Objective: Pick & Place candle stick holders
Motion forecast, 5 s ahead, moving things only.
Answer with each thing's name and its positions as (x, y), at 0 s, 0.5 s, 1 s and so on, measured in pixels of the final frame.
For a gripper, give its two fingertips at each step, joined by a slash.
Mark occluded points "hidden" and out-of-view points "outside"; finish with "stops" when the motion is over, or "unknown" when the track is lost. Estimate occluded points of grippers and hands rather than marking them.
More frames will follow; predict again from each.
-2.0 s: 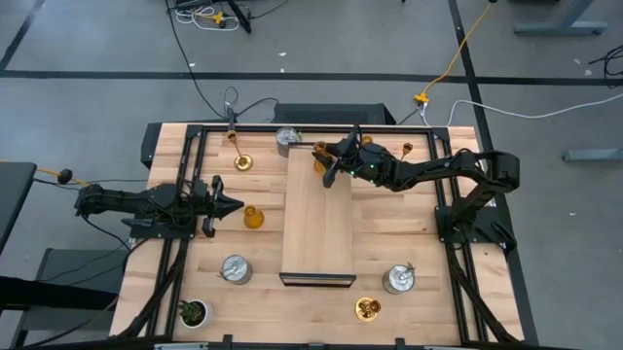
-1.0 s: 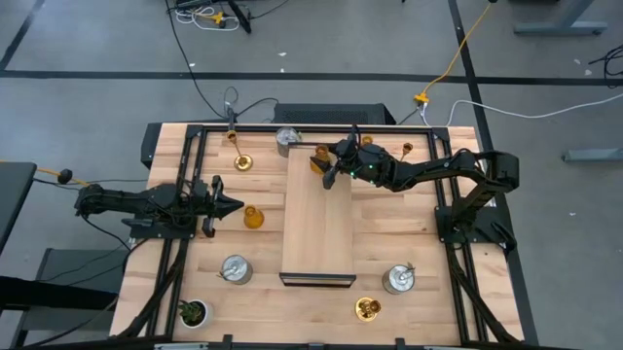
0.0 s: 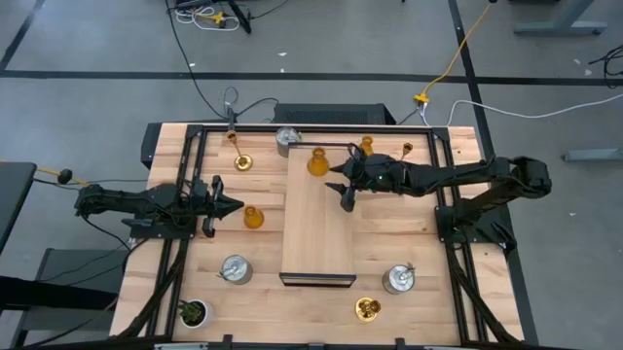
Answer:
robot's right gripper: (325, 182)/(330, 169) (323, 181)/(324, 179) (314, 177)/(314, 177) (310, 174)/(310, 174) (313, 167)/(313, 167) (315, 163)/(315, 163) (317, 160)/(317, 160) (317, 171)/(317, 171) (331, 162)/(331, 162) (333, 156)/(333, 156) (331, 155)/(331, 155)

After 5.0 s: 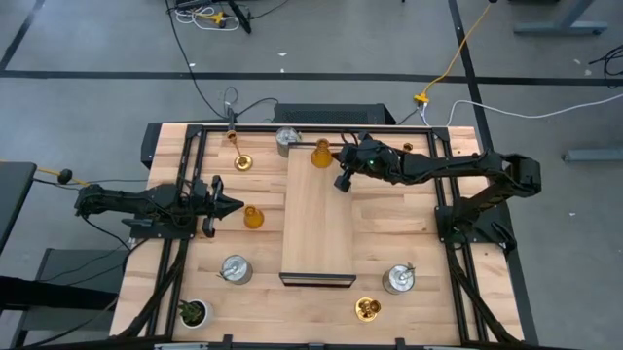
robot's right gripper: (331, 155)/(331, 155) (330, 156)/(330, 156) (329, 155)/(329, 155) (331, 152)/(331, 152) (331, 153)/(331, 153) (350, 138)/(350, 138) (365, 125)/(367, 123) (377, 128)/(385, 118) (375, 140)/(390, 122) (371, 144)/(384, 125) (367, 149)/(379, 130)

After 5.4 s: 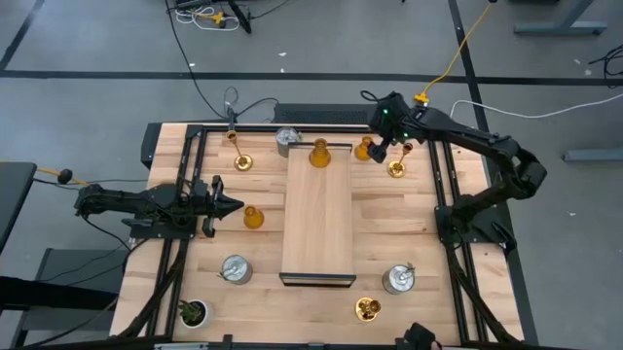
amber glass candle holder: (364, 149) (364, 149) (364, 149) (364, 149) (365, 148) (365, 148) (367, 147) (372, 144) (376, 141) (372, 155) (364, 158)
robot's right gripper: (367, 147)/(379, 130) (364, 148)/(376, 132) (361, 148)/(372, 133) (361, 146)/(371, 133) (363, 145)/(370, 135) (364, 144)/(369, 137) (365, 143)/(370, 136) (372, 138)/(378, 131) (377, 136)/(382, 127) (373, 152)/(376, 142) (367, 157)/(368, 146)

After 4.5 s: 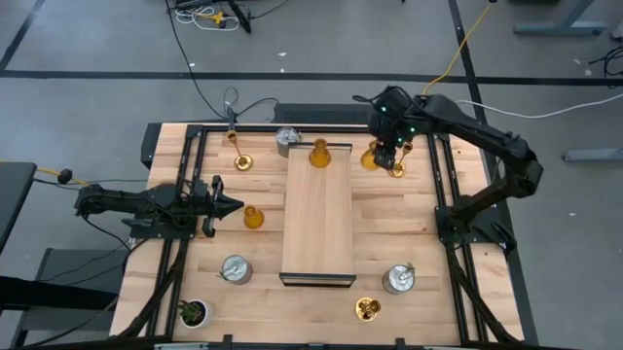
amber glass candle holder: (372, 156) (363, 158) (354, 160) (345, 159) (341, 157) stops
robot's right gripper: (373, 152)/(376, 143) (366, 156)/(367, 145) (355, 158)/(355, 147) (347, 159)/(347, 148) (342, 155)/(342, 143) (343, 156)/(343, 144) (343, 153)/(343, 141) (342, 153)/(342, 140) (341, 154)/(341, 141) (340, 156)/(341, 137) (354, 151)/(356, 134)

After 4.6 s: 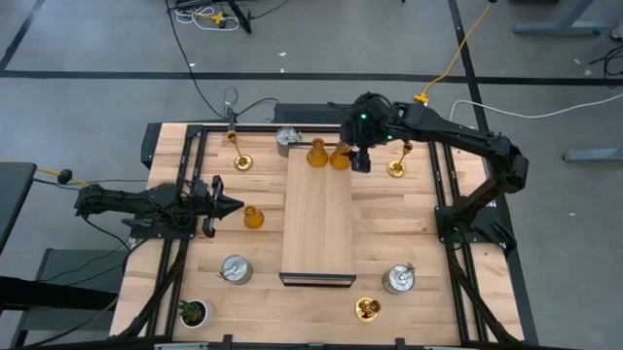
robot's right gripper: (342, 154)/(343, 135) (356, 153)/(358, 137) (359, 163)/(360, 157) (350, 165)/(350, 165) (346, 163)/(346, 163) (344, 162)/(344, 162) (345, 162)/(345, 162) (353, 156)/(353, 155) (358, 154)/(358, 152) (364, 151)/(364, 149) (377, 150)/(377, 149)

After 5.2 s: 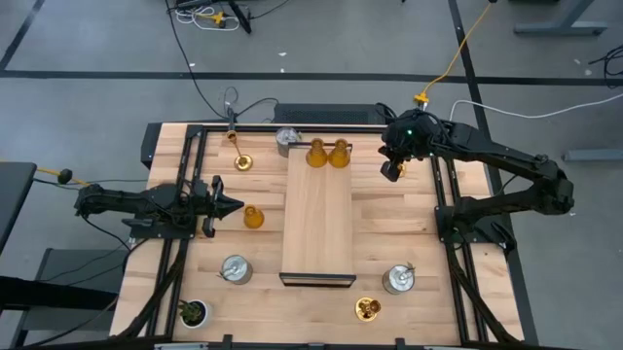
robot's right gripper: (378, 151)/(379, 150) (384, 145)/(384, 144) (396, 139)/(398, 138) (398, 137)/(410, 130) (390, 144)/(409, 132) (390, 152)/(410, 140) (392, 154)/(411, 144) (395, 152)/(411, 143) (397, 151)/(410, 145) stops

